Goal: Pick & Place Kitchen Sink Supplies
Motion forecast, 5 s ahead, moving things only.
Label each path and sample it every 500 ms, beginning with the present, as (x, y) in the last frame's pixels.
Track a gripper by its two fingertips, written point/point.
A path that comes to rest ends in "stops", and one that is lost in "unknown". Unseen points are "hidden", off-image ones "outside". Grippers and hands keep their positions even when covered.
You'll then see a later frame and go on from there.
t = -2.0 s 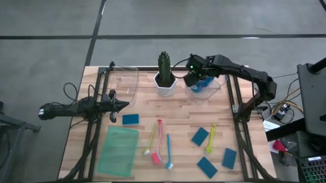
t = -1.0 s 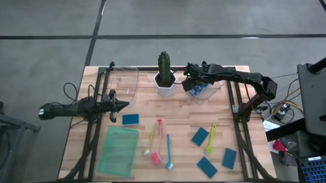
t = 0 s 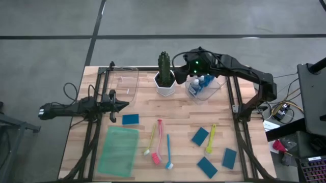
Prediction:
robot's left gripper: (129, 104)/(129, 104) (129, 103)/(129, 103) (111, 88)/(111, 88) (128, 95)/(128, 95) (143, 106)/(147, 108) (153, 123)/(159, 125) (150, 127)/(157, 130) (150, 130)/(157, 134) (149, 130)/(156, 134) (152, 132)/(153, 132) (153, 127)/(154, 128)
robot's right gripper: (174, 72)/(180, 69) (168, 89)/(173, 83) (171, 98)/(175, 92) (170, 100)/(174, 95) (175, 101)/(176, 98) (189, 102)/(189, 102) (200, 99)/(200, 99) stops

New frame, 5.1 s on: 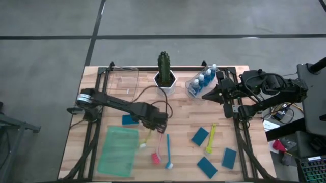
small green brush: (149, 135) (141, 109) (121, 78) (122, 84) (124, 90) (126, 91) stops
robot's left gripper: (153, 125)/(153, 125) (143, 96)/(143, 96) (121, 66)/(121, 66) (122, 77)/(123, 77) (124, 82)/(125, 82) (125, 82)/(126, 82) (127, 82)/(129, 82) (129, 78)/(133, 77) (140, 79)/(143, 79) (150, 90)/(153, 91) (162, 113)/(166, 114)
robot's right gripper: (202, 98)/(202, 98) (202, 98)/(202, 98) (196, 94)/(196, 93) (192, 82)/(192, 82) (191, 81)/(191, 81) (190, 82)/(190, 82) (190, 80)/(190, 80) (190, 75)/(190, 75) (194, 64)/(194, 64) (194, 62)/(194, 62) (198, 72)/(198, 72)

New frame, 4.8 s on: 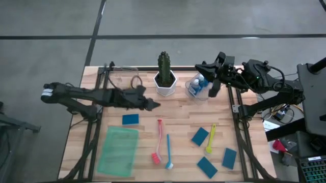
pink brush: (158, 143) (158, 143) (158, 143) (158, 143) (156, 143) (155, 141) (151, 127) (141, 106) (128, 82) (124, 83) (122, 88)
robot's left gripper: (157, 103)/(160, 104) (164, 124)/(168, 124) (157, 127)/(162, 127) (157, 126)/(162, 127) (157, 127)/(161, 128) (160, 125)/(162, 125) (162, 111)/(164, 111) (142, 85)/(144, 85) (125, 61)/(126, 61) (126, 66)/(128, 66) (129, 75)/(131, 76)
robot's right gripper: (195, 66)/(195, 66) (205, 71)/(205, 71) (207, 73)/(207, 73) (206, 73)/(206, 73) (206, 74)/(206, 74) (206, 73)/(206, 73) (206, 73)/(206, 73) (204, 74)/(204, 73) (201, 74)/(201, 74) (198, 70)/(198, 70) (196, 69)/(196, 69)

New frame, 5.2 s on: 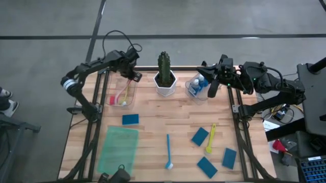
robot's left gripper: (130, 77)/(132, 78) (131, 81)/(133, 82) (128, 78)/(134, 80) (128, 68)/(133, 69) (139, 77)/(143, 79) (156, 106)/(161, 108) (170, 132)/(176, 133) (166, 140)/(174, 141) (164, 142)/(169, 143) (166, 139)/(167, 139) (168, 137)/(169, 137)
robot's right gripper: (196, 69)/(196, 69) (197, 67)/(197, 67) (197, 69)/(197, 68) (200, 89)/(200, 89) (196, 83)/(196, 83) (197, 81)/(197, 81) (205, 85)/(205, 85) stops

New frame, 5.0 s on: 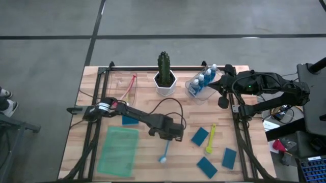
blue brush: (166, 147) (151, 135) (124, 90) (118, 88) (121, 94) (117, 95) stops
robot's left gripper: (169, 137)/(169, 137) (153, 123)/(154, 124) (125, 77)/(125, 77) (120, 76)/(120, 76) (124, 84)/(125, 85) (125, 82)/(130, 83) (127, 74)/(132, 75) (131, 55)/(132, 57) (132, 59)/(132, 61) stops
robot's right gripper: (207, 86)/(207, 86) (207, 86)/(207, 86) (203, 83)/(203, 83) (196, 86)/(196, 86) (198, 86)/(199, 86) (206, 95)/(206, 95) (213, 108)/(213, 108) (211, 127)/(216, 127) (210, 137)/(217, 138) (206, 146)/(213, 145) (207, 146)/(210, 146)

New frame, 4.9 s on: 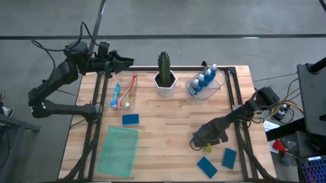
large lime green brush: (210, 140) (206, 140) (192, 135) (170, 109) (165, 88) (163, 87) (162, 88) (161, 88) (157, 95) (161, 116) (165, 137)
robot's left gripper: (133, 60)/(133, 63) (135, 61)/(135, 64) (136, 64)/(135, 66) (140, 72)/(139, 75) (149, 76)/(146, 80) (163, 80)/(161, 83) (164, 83)/(162, 85) (163, 84)/(162, 84) (154, 90)/(154, 91) (142, 90)/(142, 90) (145, 93)/(145, 94)
robot's right gripper: (207, 147)/(211, 146) (207, 146)/(208, 146) (190, 144)/(191, 144) (168, 117)/(169, 116) (160, 94)/(160, 93) (157, 94)/(158, 93) (156, 94)/(157, 93) (156, 94)/(157, 92) (158, 100)/(161, 96) (160, 106)/(164, 100) (161, 106)/(163, 101)

